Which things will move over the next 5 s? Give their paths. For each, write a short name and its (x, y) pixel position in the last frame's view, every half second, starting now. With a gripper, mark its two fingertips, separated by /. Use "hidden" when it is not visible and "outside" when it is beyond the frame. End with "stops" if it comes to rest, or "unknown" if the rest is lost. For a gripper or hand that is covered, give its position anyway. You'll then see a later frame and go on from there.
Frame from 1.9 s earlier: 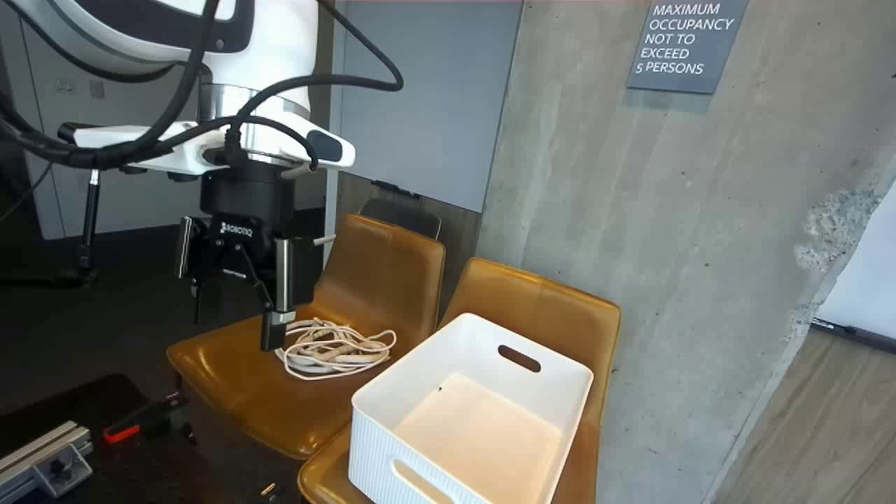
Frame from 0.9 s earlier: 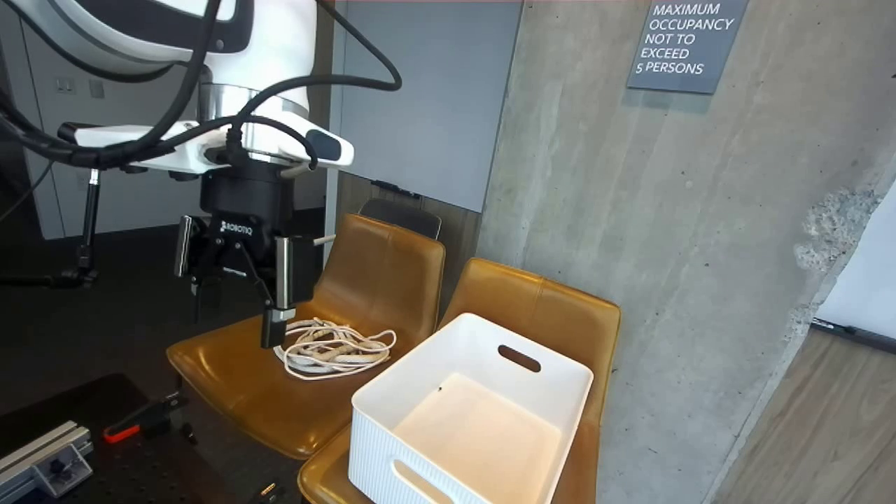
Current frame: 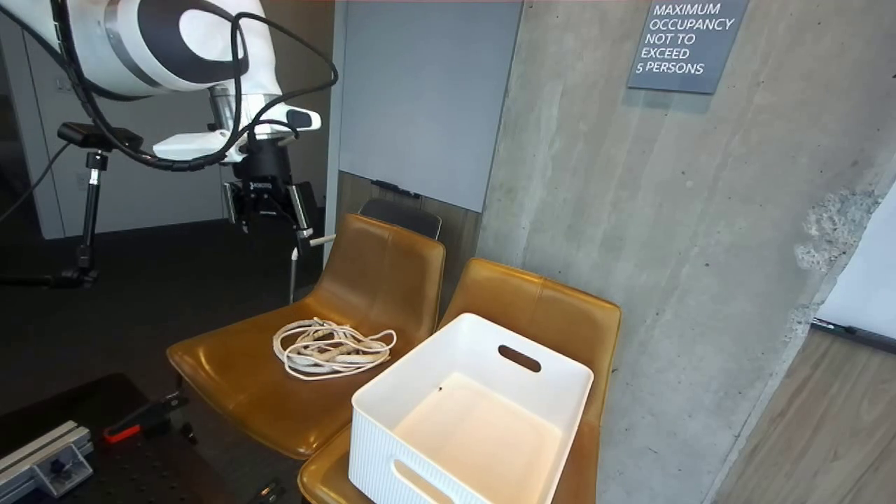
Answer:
white cable: (336, 350) (336, 350) (336, 350) (336, 350) (336, 350) (336, 349) (337, 345) (338, 340) (342, 322) (351, 284) (371, 246)
curled thick white rope: (340, 349) (340, 349) (340, 349) (340, 349) (340, 349) (341, 347) (342, 341) (344, 335) (351, 311) (365, 258) (393, 208)
long thick white rope: (319, 346) (319, 346) (319, 346) (319, 346) (319, 346) (318, 346) (314, 342) (312, 337) (313, 322) (320, 289) (337, 263)
thin white cord: (333, 349) (333, 349) (333, 349) (333, 349) (333, 349) (334, 348) (335, 343) (337, 337) (340, 321) (349, 287) (374, 247)
short white rope: (329, 351) (329, 351) (329, 351) (329, 351) (329, 351) (328, 350) (326, 346) (325, 339) (326, 317) (332, 268) (355, 221)
gripper: (305, 251)/(263, 247) (315, 246)/(290, 241) (336, 264)/(317, 258) (348, 317)/(331, 307) (347, 354)/(333, 341) (329, 375)/(318, 359) (326, 369)/(320, 359) (324, 357)/(323, 356) (333, 329)/(333, 329) (352, 257)/(352, 257) (372, 187)/(372, 187)

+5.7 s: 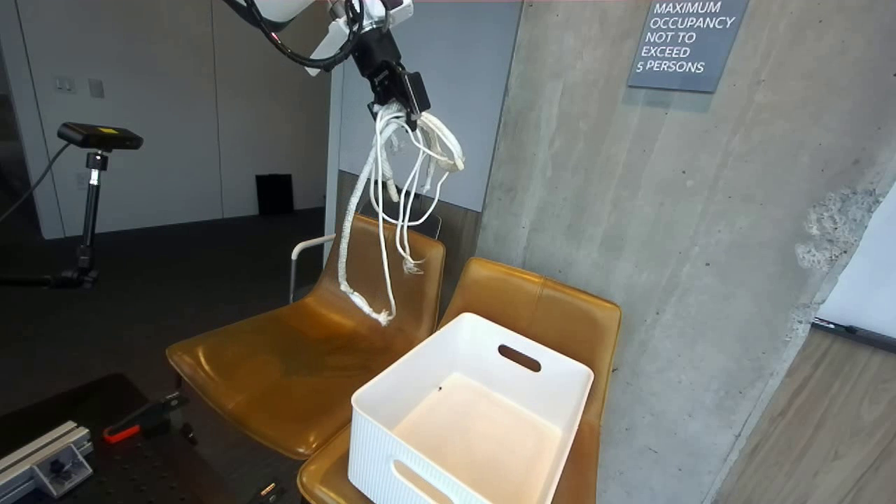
white cable: (398, 196) (445, 189) (493, 183) (528, 217) (538, 264) (513, 297) (498, 348) (507, 405) (501, 465) stops
curled thick white rope: (430, 141) (481, 130) (532, 118) (568, 150) (571, 199) (550, 244) (526, 287) (519, 361) (515, 462) stops
long thick white rope: (360, 228) (403, 226) (446, 224) (487, 246) (499, 295) (476, 326) (465, 364) (483, 410) (483, 473) stops
thin white cord: (407, 195) (453, 189) (498, 184) (532, 210) (541, 253) (516, 286) (497, 332) (512, 394) (512, 458) stops
short white rope: (385, 157) (432, 144) (478, 131) (522, 162) (530, 213) (508, 255) (496, 296) (501, 371) (493, 463) stops
gripper: (419, 137)/(419, 137) (470, 112)/(470, 112) (521, 103)/(521, 103) (566, 142)/(566, 142) (568, 192)/(568, 192) (547, 238)/(547, 238) (523, 275)/(522, 275) (541, 274)/(508, 275) (539, 287)/(484, 286) (512, 334)/(461, 332) (490, 373)/(439, 377)

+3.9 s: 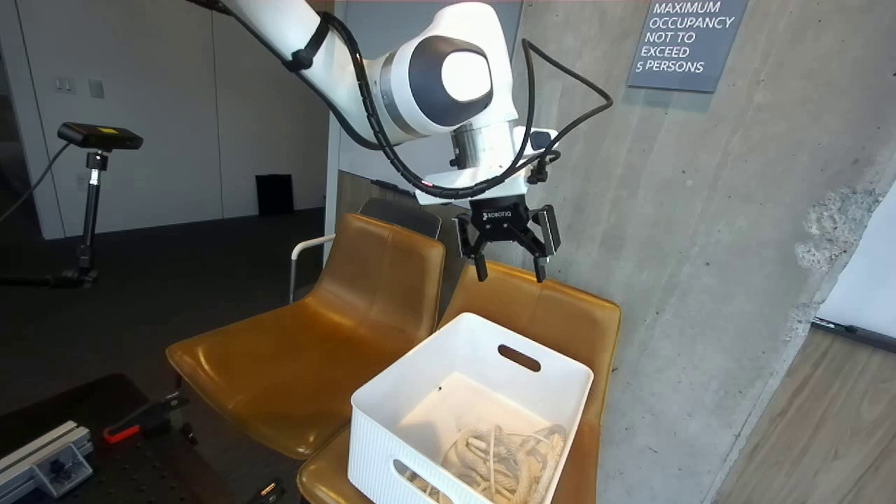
white cable: (501, 465) (501, 465) (501, 465) (501, 465) (501, 465) (502, 465) (503, 466) (504, 467) (511, 466) (514, 449) (506, 409)
curled thick white rope: (515, 462) (515, 462) (515, 462) (515, 462) (515, 462) (514, 462) (512, 462) (510, 462) (504, 451) (504, 407) (493, 342)
long thick white rope: (483, 473) (483, 473) (483, 473) (483, 473) (483, 473) (484, 473) (485, 474) (485, 474) (489, 473) (493, 463) (492, 452)
short white rope: (493, 463) (493, 463) (493, 463) (493, 463) (493, 463) (493, 464) (494, 465) (495, 466) (500, 463) (502, 454) (503, 442)
gripper: (540, 280)/(488, 280) (523, 320)/(471, 318) (491, 368)/(440, 369) (497, 376)/(448, 387) (517, 399)/(472, 415) (528, 421)/(487, 439) (531, 444)/(491, 463) (535, 459)/(505, 474) (530, 458)/(523, 462) (524, 408)/(520, 411) (516, 318)/(511, 320)

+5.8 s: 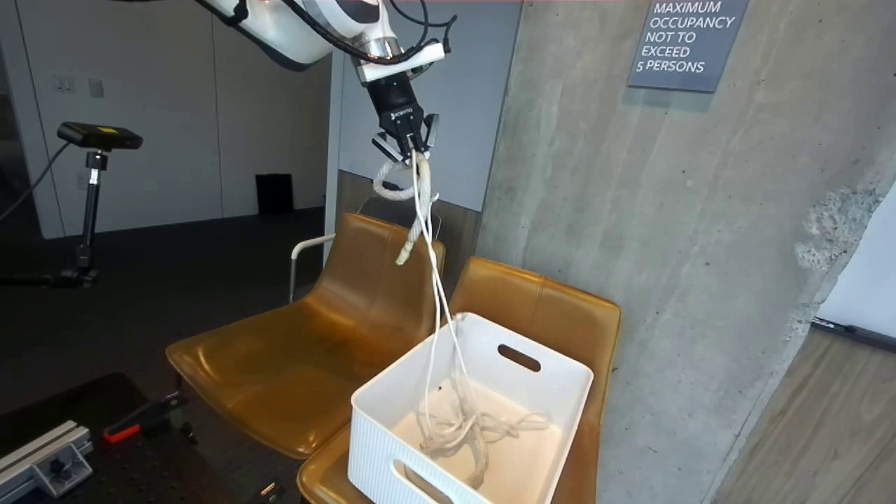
white cable: (437, 294) (375, 258) (342, 273) (321, 288) (338, 300) (348, 321) (351, 333) (347, 352) stops
curled thick white rope: (406, 195) (313, 147) (276, 169) (261, 193) (309, 212) (334, 247) (342, 284) (342, 352) stops
long thick white rope: (451, 423) (423, 382) stops
thin white cord: (490, 427) (465, 416) stops
short white rope: (473, 445) (414, 410) (424, 415) (435, 421) stops
gripper: (428, 172)/(423, 174) (335, 123)/(330, 124) (275, 147)/(271, 148) (279, 172)/(274, 174) (332, 193)/(328, 194) (356, 235)/(352, 235) (362, 265)/(358, 265) (340, 273)/(313, 277) (361, 257)/(323, 270) (394, 305)/(363, 320) (422, 341)/(400, 356)

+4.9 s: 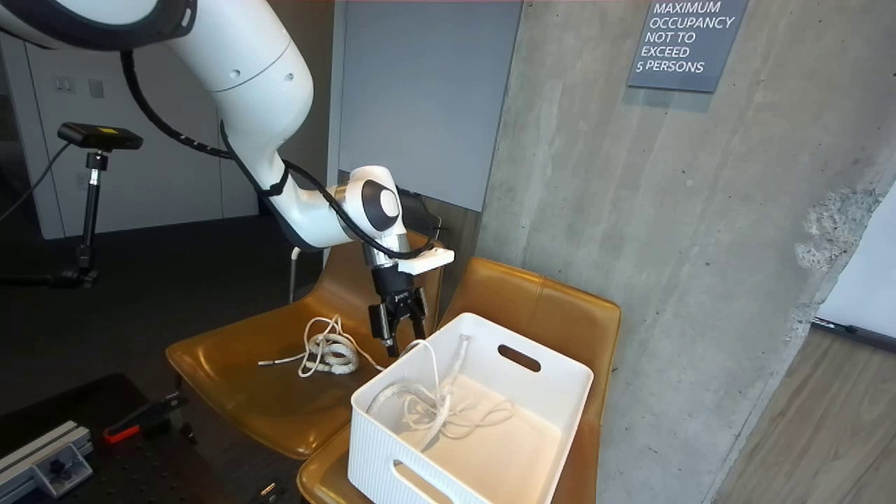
white cable: (347, 353) (348, 352) (344, 339) (336, 320) (308, 319) (310, 320) (315, 321) (312, 326) (304, 338) stops
gripper: (421, 337)/(397, 354) (426, 352)/(416, 360) (424, 337)/(423, 337) (365, 274)/(363, 274) (286, 247)/(285, 248) (310, 256)/(308, 256) (326, 248)/(325, 248) (312, 252)/(304, 254) (316, 257)/(284, 265) (385, 251)/(344, 265) (439, 281)/(400, 300)

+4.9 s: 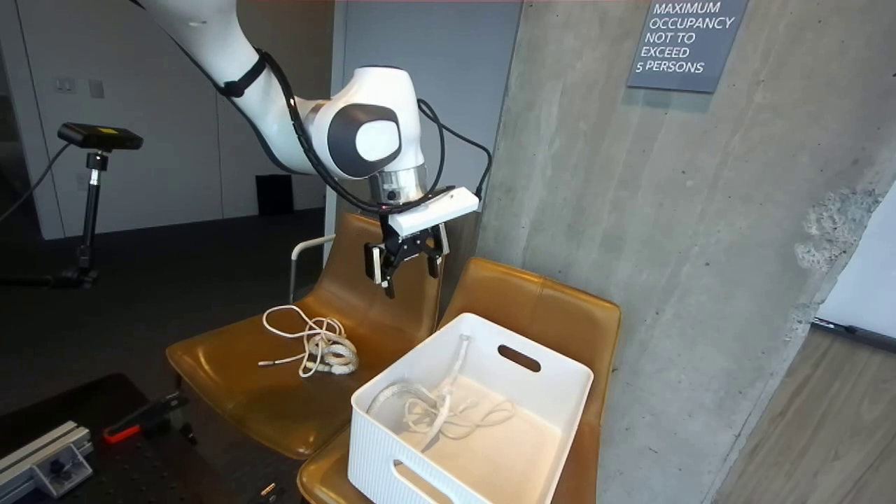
short white rope: (435, 421) (435, 421) (435, 421) (435, 423) (435, 428) (435, 432) (444, 425) (453, 417) (452, 401) (389, 336) (325, 270)
gripper: (431, 275)/(392, 293) (479, 329)/(444, 353) (469, 385)/(436, 410) (446, 403)/(415, 426) (444, 420)/(414, 443) (442, 439)/(426, 451) (440, 440)/(440, 440) (449, 416)/(449, 416) (456, 369)/(456, 369) (428, 304)/(428, 304) (370, 220)/(370, 220)

